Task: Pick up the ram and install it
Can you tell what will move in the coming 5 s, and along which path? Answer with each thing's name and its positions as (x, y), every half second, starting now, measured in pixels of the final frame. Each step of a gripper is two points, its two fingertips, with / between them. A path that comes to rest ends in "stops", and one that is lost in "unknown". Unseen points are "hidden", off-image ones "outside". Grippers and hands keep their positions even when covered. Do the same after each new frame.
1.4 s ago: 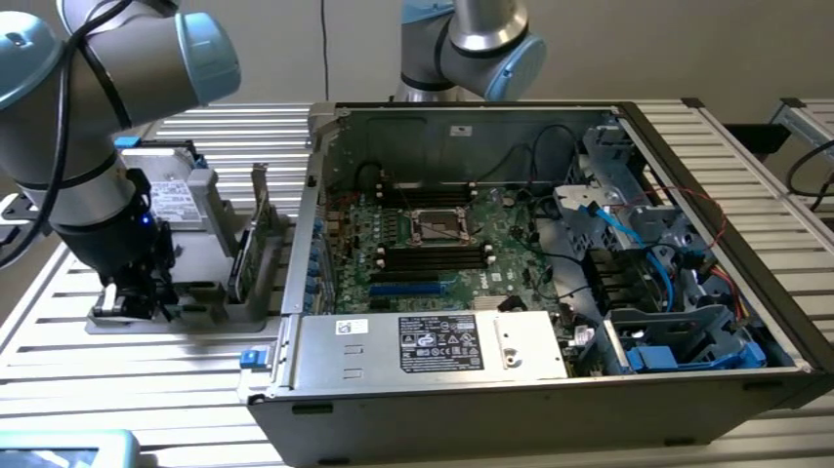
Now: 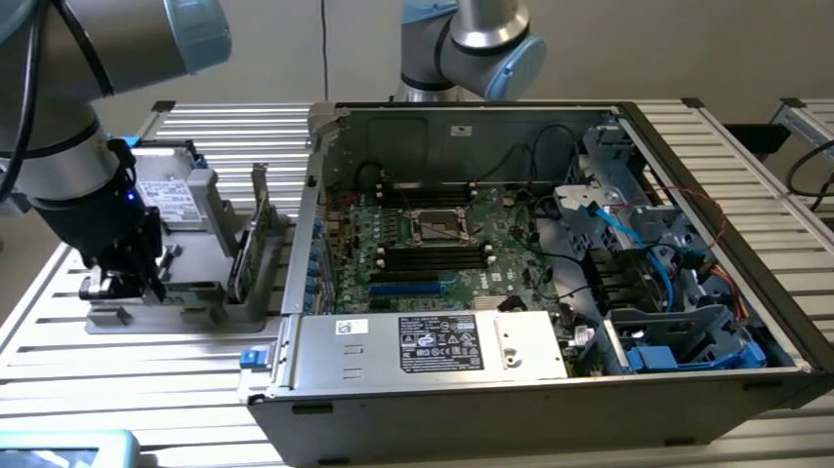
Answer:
green RAM stick: (146, 298) (135, 286) (124, 274) (114, 261) (106, 248) (102, 236) (102, 222) (107, 204) (112, 186) (116, 169) (126, 151)
gripper: (156, 299)/(155, 301) (148, 287)/(146, 290) (139, 275)/(137, 278) (130, 262)/(129, 265) (125, 249)/(123, 252) (122, 236)/(120, 239) (123, 223)/(121, 226) (126, 208)/(125, 210) (132, 190)/(130, 193) (141, 169)/(139, 172) (153, 149)/(151, 152)

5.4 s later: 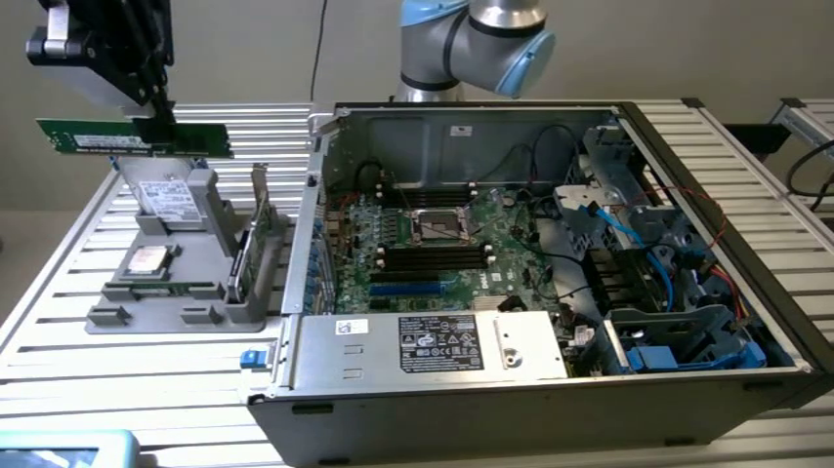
green RAM stick: (136, 138) (158, 135) (182, 132) (212, 130) (241, 129) (270, 127) (300, 128) (331, 132) (361, 136) (390, 142) (411, 148)
gripper: (164, 137)/(162, 140) (185, 132)/(184, 135) (210, 131)/(208, 134) (236, 129)/(235, 132) (266, 128)/(266, 131) (297, 126)/(296, 129) (327, 125)/(326, 128) (356, 128)/(356, 131) (386, 136)/(386, 138) (413, 142)/(414, 145) (438, 148)/(438, 151)

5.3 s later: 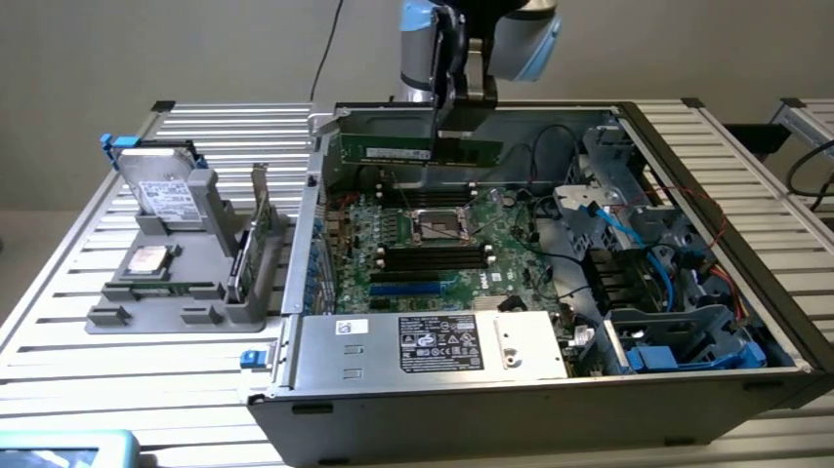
green RAM stick: (421, 151) (431, 153) (439, 153) (444, 152) (444, 153) (443, 153) (443, 154) stops
gripper: (443, 150)/(443, 152) (448, 150)/(449, 153) (462, 153)/(463, 155) (463, 151)/(463, 154) (462, 148)/(462, 151) (461, 149)/(462, 151) (460, 151)/(461, 154) (458, 153)/(459, 155) stops

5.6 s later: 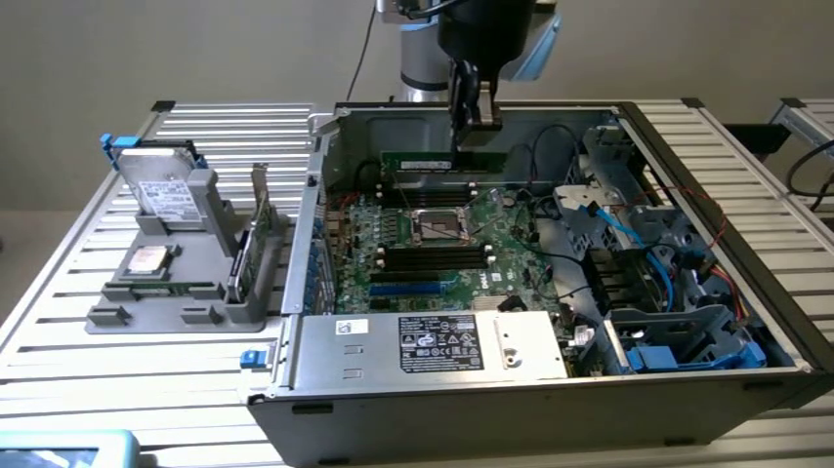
green RAM stick: (443, 162) (443, 165) (442, 167) (442, 169) (441, 174) (441, 178) (440, 183) (440, 186) (440, 190) (440, 196) (440, 202)
gripper: (460, 161)/(460, 163) (459, 165)/(459, 168) (457, 165)/(458, 167) (457, 168)/(457, 170) (457, 172)/(458, 174) (457, 177)/(457, 179) (456, 182)/(457, 184) (456, 185)/(457, 187) (456, 189)/(456, 191) (455, 195)/(456, 197) (454, 201)/(455, 203)

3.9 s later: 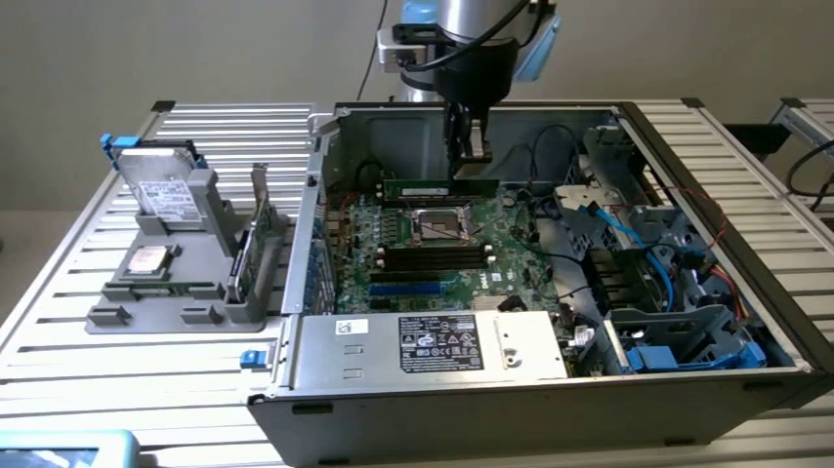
green RAM stick: (440, 189) (440, 195) (440, 201) (440, 205) (440, 210) (439, 214) (439, 217) (439, 219) (439, 222) stops
gripper: (456, 188)/(456, 190) (455, 194)/(456, 196) (454, 200)/(455, 202) (454, 205)/(454, 207) (454, 209)/(454, 211) (454, 214)/(454, 216) (454, 217)/(454, 219) (454, 217)/(454, 219) (453, 221)/(454, 223) stops

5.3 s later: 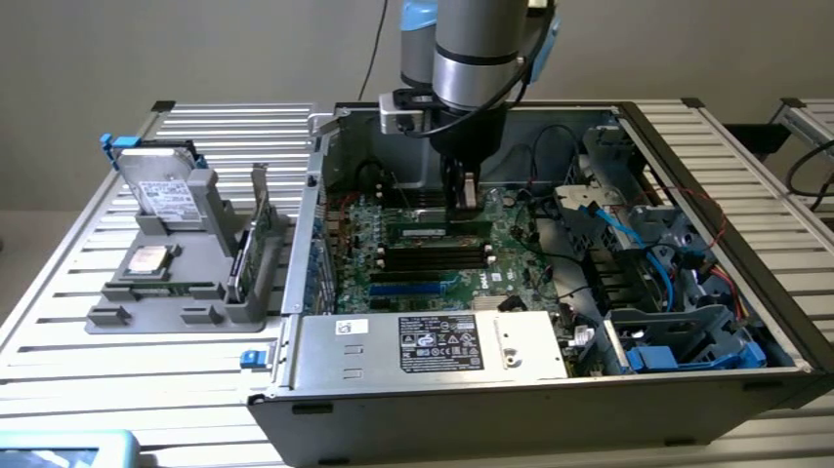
green RAM stick: (439, 230) (439, 233) (438, 237) (438, 240) (437, 241) stops
gripper: (452, 229)/(453, 231) (452, 232)/(453, 234) (452, 235)/(452, 237) (451, 237)/(452, 239) (450, 240)/(451, 242) stops

